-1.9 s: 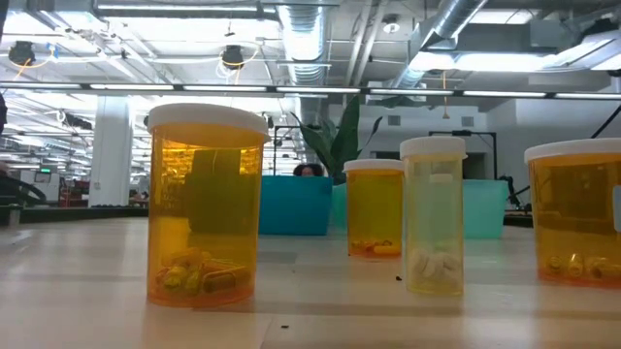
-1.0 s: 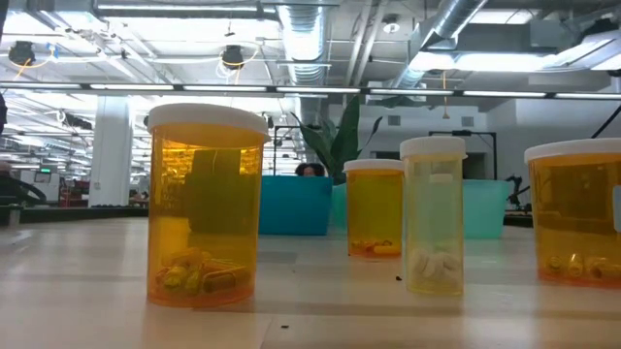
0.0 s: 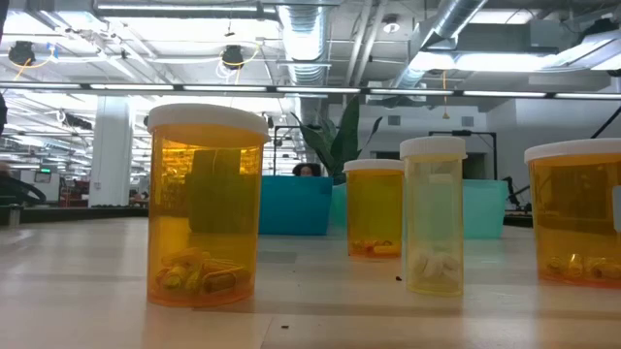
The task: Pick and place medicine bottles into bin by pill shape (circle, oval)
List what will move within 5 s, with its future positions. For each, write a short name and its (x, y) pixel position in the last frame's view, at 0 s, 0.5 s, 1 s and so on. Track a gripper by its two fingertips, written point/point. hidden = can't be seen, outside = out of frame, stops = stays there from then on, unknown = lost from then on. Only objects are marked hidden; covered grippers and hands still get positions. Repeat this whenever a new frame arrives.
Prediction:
slim amber pill bottle: hidden hidden hidden hidden (401, 4) (385, 13) (376, 12) (373, 16) (372, 29) (334, 72) (296, 116)
robot's left gripper: outside outside outside outside outside outside outside outside (355, 4)/outside (288, 13)/outside (250, 2)/outside
robot's right gripper: outside outside outside outside outside/(390, 14) (386, 11)/(375, 30) outside/(367, 18) outside/(367, 15) (373, 23)/(363, 40) (342, 67)/(335, 78) (294, 106)/(287, 115)

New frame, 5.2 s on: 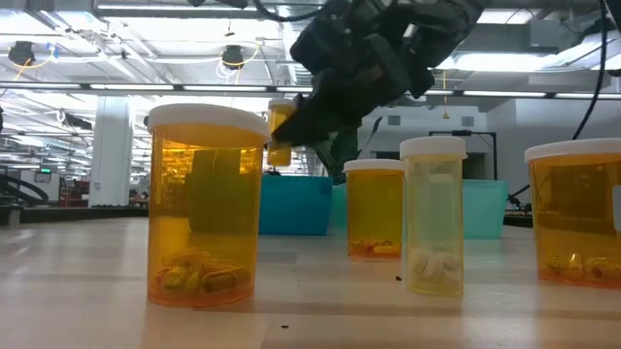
slim amber pill bottle: (280, 133) (222, 178) (195, 194) (189, 194) (187, 192) (188, 198) (190, 206) (195, 207) stops
robot's left gripper: (247, 7)/outside (220, 1)/outside outside outside outside outside outside outside outside outside (205, 1)/outside
robot's right gripper: (277, 131)/(269, 138) (206, 175)/(204, 176) (188, 197)/(188, 197) (186, 197)/(187, 196) (186, 207)/(187, 205) (195, 225)/(195, 222) (188, 209)/(190, 209) (197, 152)/(197, 160) (240, 69)/(244, 81) (231, 172)/(238, 178) (233, 178)/(241, 182)

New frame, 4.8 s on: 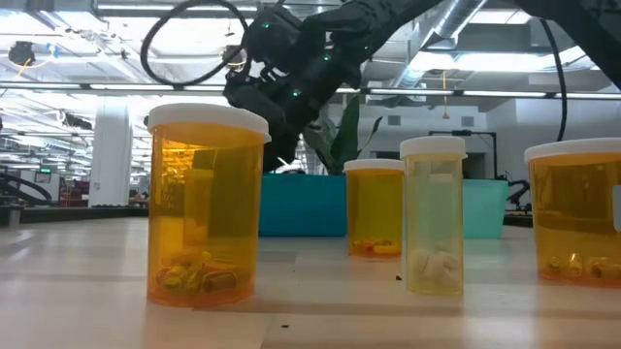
robot's left gripper: (205, 1)/outside (203, 9)/outside (245, 67)/(237, 54) (259, 166)/(238, 154) (241, 212)/(218, 203) (245, 217)/(221, 212) (240, 217)/(223, 213) (239, 227)/(222, 226) (234, 226)/(227, 226) (265, 176)/(262, 174) outside
robot's right gripper: (225, 172)/(233, 177) (249, 166)/(256, 174) (369, 9)/(369, 26) outside outside outside outside outside outside outside outside

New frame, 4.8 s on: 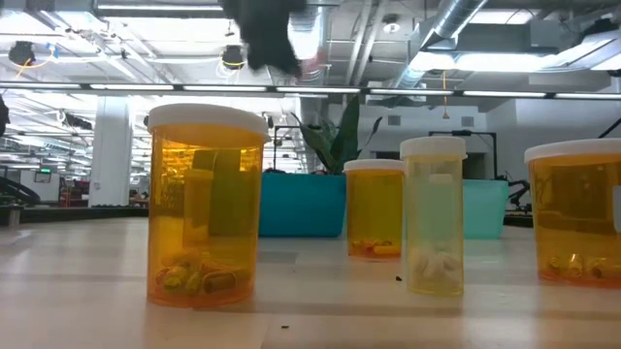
robot's left gripper: (301, 77)/(302, 72) outside outside outside outside outside outside outside outside outside outside

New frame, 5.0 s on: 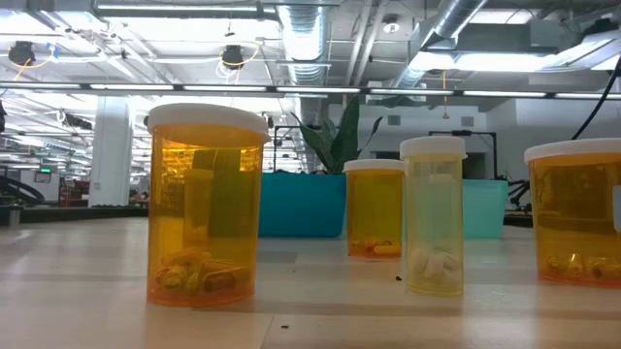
robot's left gripper: outside outside outside outside outside outside outside (282, 93)/(284, 89) (294, 172)/(298, 172) (295, 180)/(299, 181) (293, 188)/(298, 189)

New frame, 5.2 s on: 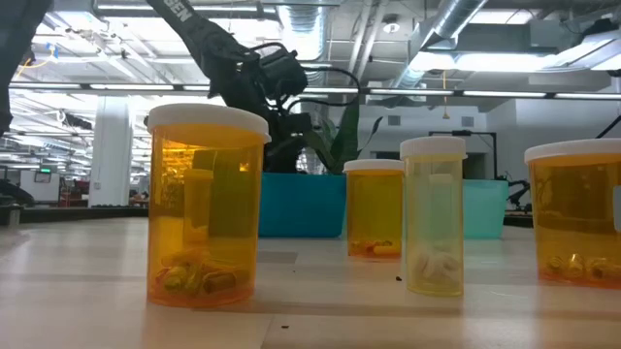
slim amber pill bottle: (198, 207) (198, 207) (198, 207) (198, 207) (198, 207) (198, 207) (198, 207) (198, 207) (198, 207) (201, 199) (222, 147)
robot's left gripper: (294, 195)/(299, 197) (294, 197)/(300, 199) (291, 198)/(301, 199) (294, 174)/(301, 174) (261, 61)/(265, 43) (245, 113)/(247, 99) (216, 178)/(207, 175) (203, 181)/(192, 180) (201, 181)/(193, 181) (201, 181)/(196, 179) (229, 120)/(226, 112)

